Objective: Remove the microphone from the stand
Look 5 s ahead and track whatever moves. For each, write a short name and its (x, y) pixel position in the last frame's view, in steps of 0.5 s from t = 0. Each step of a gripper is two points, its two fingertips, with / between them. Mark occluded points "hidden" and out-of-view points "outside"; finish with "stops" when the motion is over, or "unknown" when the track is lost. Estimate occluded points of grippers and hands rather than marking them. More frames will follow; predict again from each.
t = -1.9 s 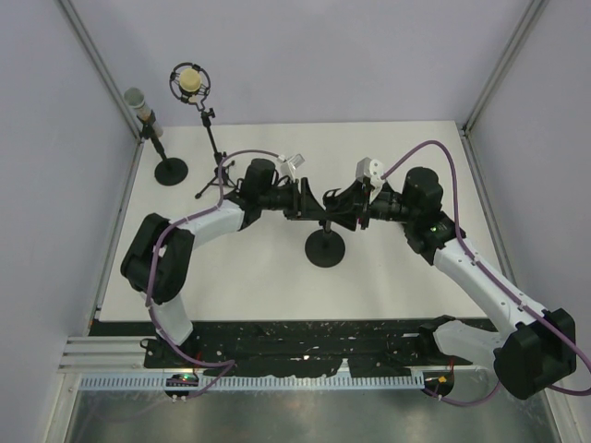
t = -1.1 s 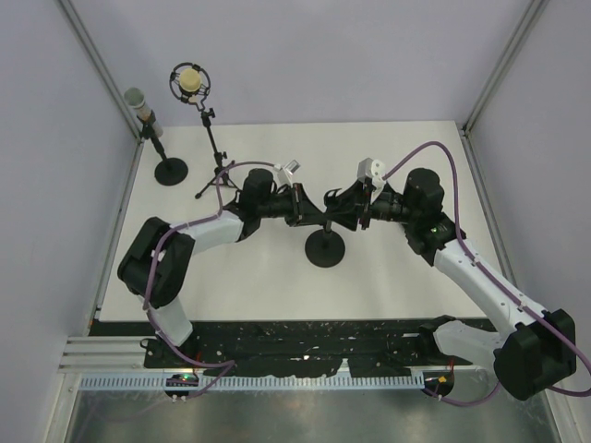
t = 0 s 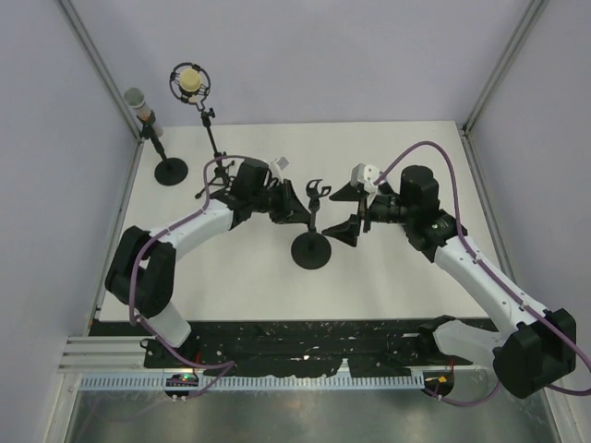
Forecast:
black round-base mic stand with clip: (312, 230) (307, 227) (305, 227) (304, 225) (305, 223) (311, 224) (315, 235) (316, 242) (317, 245) (319, 247) (325, 247)
robot's left gripper: (310, 218)/(311, 217) (287, 212)/(305, 201) (262, 187)/(277, 175) (271, 183)/(284, 180) (267, 176)/(281, 189) (269, 188)/(278, 219) (296, 216)/(294, 250) (305, 229)/(301, 254) (310, 234)/(306, 251) (311, 240)/(310, 245) (321, 241)/(320, 244)
robot's right gripper: (323, 231)/(329, 198) (310, 224)/(325, 200) (300, 234)/(316, 212) (302, 231)/(310, 221) (302, 226)/(306, 221) (309, 230)/(311, 224) (314, 240)/(314, 233) (316, 247)/(315, 240) (316, 248)/(315, 241) (318, 252)/(316, 245) (325, 255)/(323, 247)

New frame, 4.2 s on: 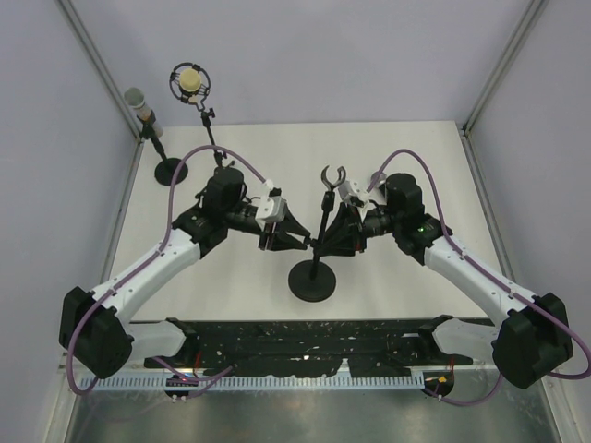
black round-base mic stand with clip: (318, 246) (320, 248) (328, 246) (325, 239) (324, 234) (323, 230) (323, 228) (323, 231) (326, 236) (330, 231) (330, 227)
robot's left gripper: (311, 237)/(308, 248) (313, 241)/(313, 245) (326, 234)/(324, 240) (310, 204)/(309, 212) (303, 206)/(306, 240) (304, 204)/(306, 237) (315, 203)/(315, 228) (317, 212)/(317, 223) (321, 229)/(320, 245) (322, 223)/(323, 257) (316, 217)/(319, 250)
robot's right gripper: (317, 251)/(315, 244) (319, 254)/(317, 247) (326, 252)/(325, 244) (325, 250)/(324, 242) (321, 238)/(319, 231) (322, 235)/(321, 228) (321, 233)/(320, 228) (321, 234)/(321, 229) (326, 244)/(324, 237) (329, 236)/(328, 230) (329, 233)/(328, 226)

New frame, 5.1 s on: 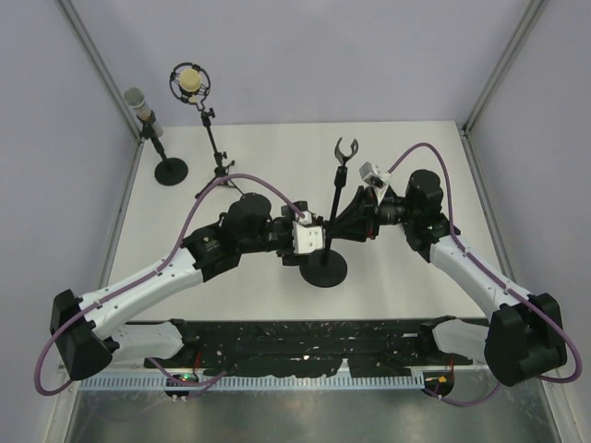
black round-base mic stand with clip: (330, 227) (330, 228) (330, 230) (331, 233) (333, 235) (334, 235) (334, 234) (334, 234) (337, 246) (340, 255) (340, 252)
robot's left gripper: (316, 217)/(319, 250) (318, 209)/(321, 237) (319, 209)/(321, 227) (322, 214)/(323, 224) (320, 238)/(319, 249) (318, 224)/(319, 252) (320, 212)/(323, 239) (326, 223)/(326, 237) (327, 239)/(326, 247) (330, 255)/(329, 261) (333, 250)/(332, 255)
robot's right gripper: (329, 233)/(328, 227) (328, 234)/(328, 228) (328, 234)/(327, 228) (329, 237)/(328, 231) (332, 245)/(331, 239) (333, 240)/(332, 234) (332, 237)/(331, 231) (332, 238)/(331, 232) (334, 248)/(332, 242) (338, 260)/(336, 252) (338, 256)/(336, 248)

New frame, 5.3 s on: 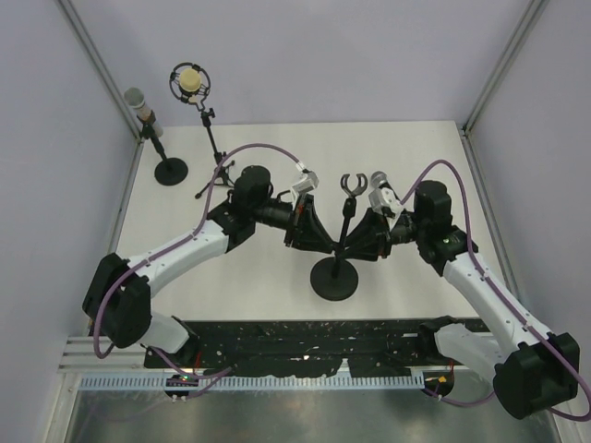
black round-base mic stand with clip: (339, 247) (339, 238) (339, 226) (338, 220) (338, 217) (339, 221) (339, 224) stops
robot's left gripper: (335, 247)/(334, 251) (329, 232)/(327, 246) (306, 196)/(311, 232) (313, 197)/(318, 232) (327, 200)/(329, 223) (331, 207)/(331, 227) (333, 214)/(331, 239) (336, 215)/(335, 242) (333, 210)/(333, 227) (334, 222)/(332, 239) (333, 215)/(333, 245)
robot's right gripper: (339, 253)/(337, 245) (339, 246)/(338, 238) (337, 232)/(337, 225) (336, 222)/(336, 216) (337, 222)/(337, 217) (337, 225)/(337, 219) (338, 229)/(337, 223) stops

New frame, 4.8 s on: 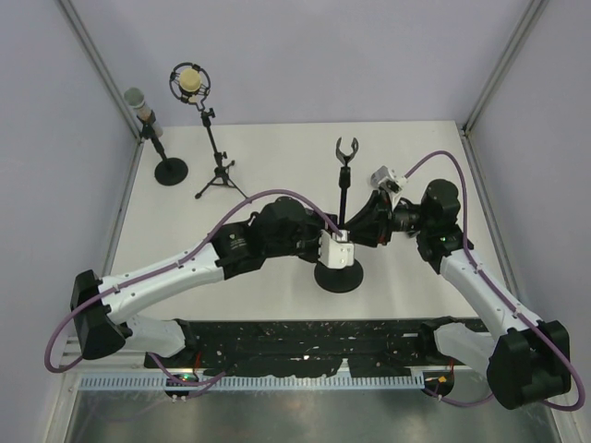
black round-base mic stand with clip: (341, 231) (341, 225) (342, 217) (342, 219) (342, 222) (343, 224) (344, 223) (343, 225) (345, 259) (355, 247) (359, 244)
robot's left gripper: (335, 220)/(334, 244) (327, 207)/(331, 235) (327, 213)/(330, 235) (331, 220)/(332, 239) (332, 218)/(333, 238) (334, 219)/(335, 238) (335, 217)/(336, 237) (337, 219)/(337, 236) (335, 231)/(335, 246) (337, 234)/(336, 250) (327, 238)/(328, 257)
robot's right gripper: (340, 235)/(339, 229) (339, 229)/(339, 223) (340, 221)/(341, 216) (340, 225)/(341, 219) (340, 230)/(340, 224) (340, 230)/(340, 224) (340, 229)/(341, 223) (341, 233)/(341, 227) (341, 233)/(341, 232) (340, 232)/(340, 231) (358, 260)/(357, 245)

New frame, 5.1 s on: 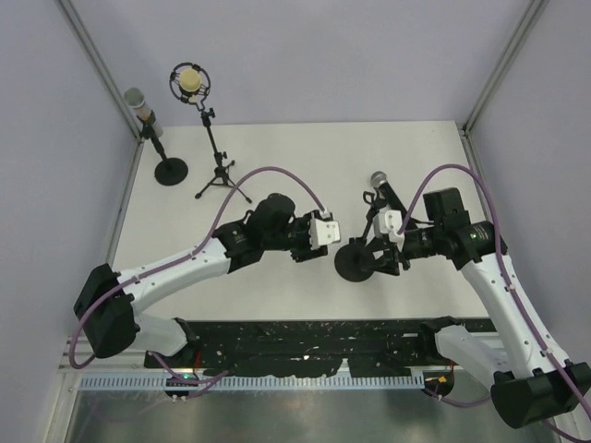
black round-base mic stand with clip: (360, 244) (357, 252) (357, 252) (357, 252) (362, 245) (374, 224) (385, 204) (394, 190) (394, 189) (393, 192) (392, 197)
black handheld microphone with silver head: (395, 203) (395, 203) (395, 203) (395, 203) (398, 201) (407, 194) (416, 187) (422, 175) (423, 153) (422, 135) (422, 125)
robot's left gripper: (325, 232)/(327, 250) (350, 236)/(354, 249) (337, 224)/(344, 246) (284, 212)/(294, 236) (247, 212)/(261, 238) (236, 219)/(252, 244) stops
robot's right gripper: (362, 268)/(361, 252) (375, 274)/(376, 259) (367, 259)/(373, 230) (360, 253)/(364, 231) (358, 247)/(359, 237) (357, 237)/(359, 228) (384, 176)/(391, 170) (396, 169)/(403, 163) (382, 195)/(399, 180) (378, 202)/(400, 185) (390, 177)/(420, 157)

